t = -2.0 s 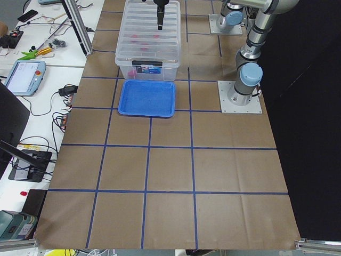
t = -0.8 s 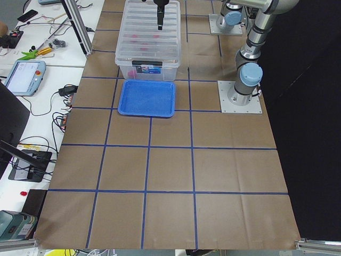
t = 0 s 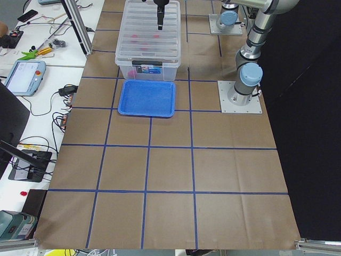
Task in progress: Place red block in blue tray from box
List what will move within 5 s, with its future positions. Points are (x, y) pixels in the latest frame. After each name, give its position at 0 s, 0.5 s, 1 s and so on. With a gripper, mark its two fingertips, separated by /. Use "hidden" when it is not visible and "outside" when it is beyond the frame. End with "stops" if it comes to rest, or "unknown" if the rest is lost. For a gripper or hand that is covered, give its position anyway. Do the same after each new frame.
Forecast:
clear plastic box lid: (150, 27) (150, 25) (151, 23) (151, 20) (151, 15) (152, 10) (152, 8) stops
robot's left gripper: (160, 30)/(161, 20) (160, 30)/(161, 19) (160, 30)/(161, 19) (160, 30)/(161, 20) (158, 31)/(162, 21) (155, 32)/(166, 24) (155, 37)/(168, 32) (149, 45)/(163, 44) (144, 54)/(157, 54) (145, 64)/(158, 63) (148, 69)/(157, 68)
robot's right gripper: outside (162, 3)/outside (162, 3)/outside outside outside outside outside outside outside outside outside

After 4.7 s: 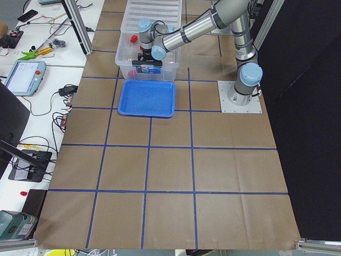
red block: hidden hidden hidden hidden (148, 74) (151, 86) (153, 96) stops
robot's left gripper: (146, 67)/(158, 66) (149, 69)/(155, 68) (148, 58)/(153, 58) (147, 52)/(153, 52) (146, 74)/(151, 74) (151, 91)/(156, 90) (151, 96)/(156, 96) (148, 95)/(158, 94) (146, 77)/(161, 76) (156, 56)/(172, 53) (159, 50)/(175, 45)

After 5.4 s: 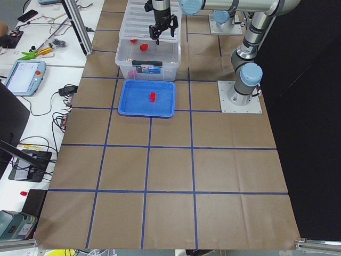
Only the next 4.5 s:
clear plastic box lid: (152, 12) (151, 16) (151, 19) (151, 23) (150, 25) (150, 28) stops
robot's left gripper: (158, 44)/(171, 37) (155, 38)/(163, 29) (159, 36)/(160, 25) stops
robot's right gripper: outside outside outside outside (163, 2)/outside (162, 2)/outside outside outside outside outside

